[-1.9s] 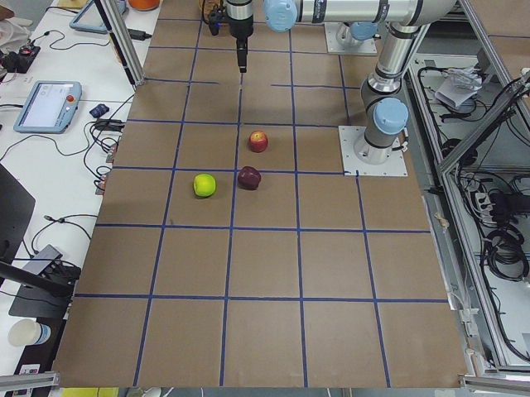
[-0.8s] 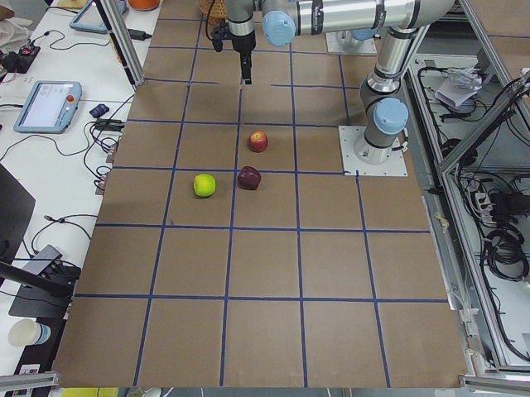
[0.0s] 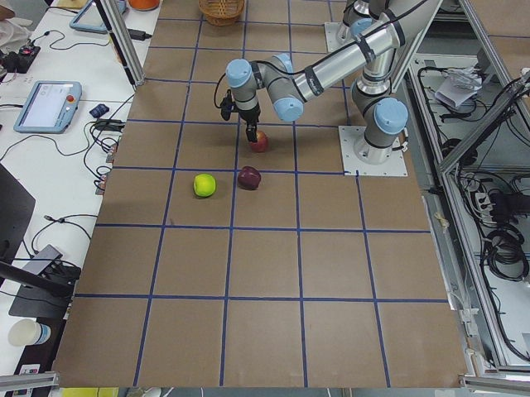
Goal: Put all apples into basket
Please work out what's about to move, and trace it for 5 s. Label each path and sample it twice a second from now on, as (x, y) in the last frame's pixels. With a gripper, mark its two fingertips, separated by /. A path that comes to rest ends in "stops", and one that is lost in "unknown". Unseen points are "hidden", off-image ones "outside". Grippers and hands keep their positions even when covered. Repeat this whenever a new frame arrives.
red-yellow apple: (258, 141) (258, 141) (258, 141) (258, 141) (254, 131) (249, 116) (245, 97) (244, 76) (242, 74) stops
robot's left gripper: (255, 141)/(256, 123) (259, 149)/(260, 131) (257, 150)/(258, 131) (256, 147)/(256, 129) (260, 149)/(260, 131) (251, 136)/(251, 122) (245, 92)/(243, 78) (246, 79)/(243, 65) (241, 83)/(239, 66) (232, 95)/(232, 78) (238, 129)/(243, 110)
robot's right gripper: outside outside outside outside outside outside outside outside outside (251, 11)/outside (236, 49)/(241, 37)

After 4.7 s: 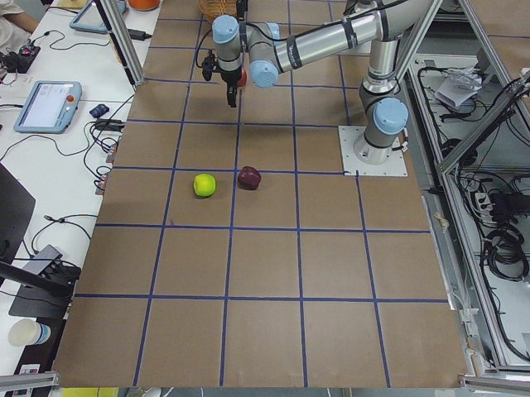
red-yellow apple: (238, 77) (238, 77) (238, 77) (238, 77) (236, 62) (233, 47) hidden hidden hidden (225, 1) hidden
dark red apple: (249, 178) (249, 178) (249, 178) (249, 178) (248, 177) (246, 175) (241, 136) (236, 97) (232, 80) (229, 81) (227, 83)
robot's left gripper: (233, 106)/(235, 88) (241, 143)/(248, 123) (247, 170)/(256, 151) (247, 182)/(256, 163) (248, 187)/(257, 168) (244, 184)/(251, 168) (240, 148)/(246, 133) (238, 98)/(239, 85) (234, 84)/(233, 71) (232, 83)/(230, 68) (222, 88)/(223, 72)
robot's right gripper: (243, 24)/(247, 12) (237, 58)/(243, 47) (239, 74)/(245, 62) (237, 81)/(243, 70) (237, 81)/(241, 72) (231, 53)/(236, 44) (222, 6)/outside outside outside (225, 4)/outside (225, 4)/outside

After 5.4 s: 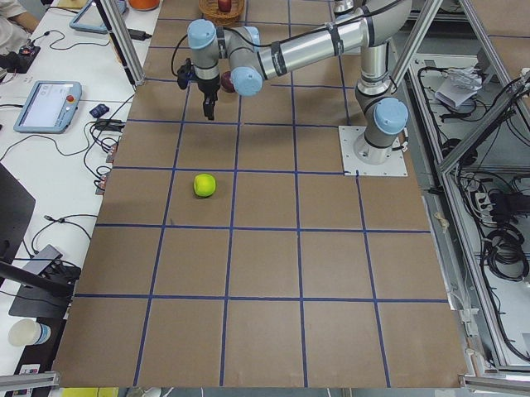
green apple: (205, 185) (205, 185) (205, 185) (205, 181) (205, 174) (205, 166) (209, 147) (217, 118) (225, 89) (229, 74) (228, 74)
robot's left gripper: (212, 120)/(215, 102) (207, 167)/(209, 147) (204, 187)/(206, 167) (204, 192)/(206, 172) (205, 195)/(207, 175) (202, 189)/(204, 170) (209, 151)/(212, 132) (220, 113)/(220, 95) (227, 87)/(226, 71) (232, 80)/(231, 65) (223, 60)/(221, 42)
robot's right gripper: outside (216, 20)/(224, 11) (217, 44)/(231, 37) (219, 70)/(234, 63) (219, 80)/(234, 73) (220, 86)/(234, 79) (219, 84)/(231, 78) (215, 47)/(226, 40) (222, 2)/outside outside outside

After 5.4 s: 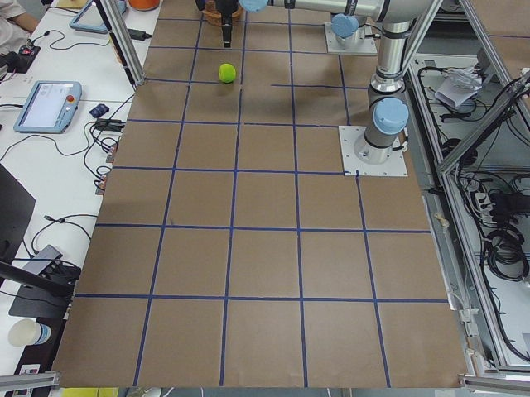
green apple: (227, 74) (227, 74) (227, 74) (227, 74) (227, 74) (227, 74) (227, 74) (227, 74) (225, 71) (220, 64) hidden
robot's left gripper: (228, 48)/(227, 30) (233, 55)/(235, 38) (234, 58)/(236, 40) (237, 57)/(238, 40) stops
robot's right gripper: outside outside outside outside (217, 35)/(219, 24) (220, 62)/(219, 51) (226, 73)/(223, 62) (228, 77)/(225, 66) (228, 81)/(225, 70) (219, 63)/(217, 53) (210, 10)/(211, 1)

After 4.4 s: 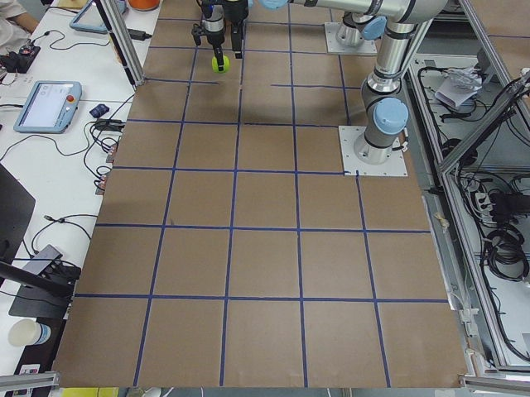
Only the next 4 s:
robot's right gripper: (222, 72)/(219, 62) (210, 19)/(210, 9) outside (222, 6)/outside (224, 5)/outside outside outside outside outside

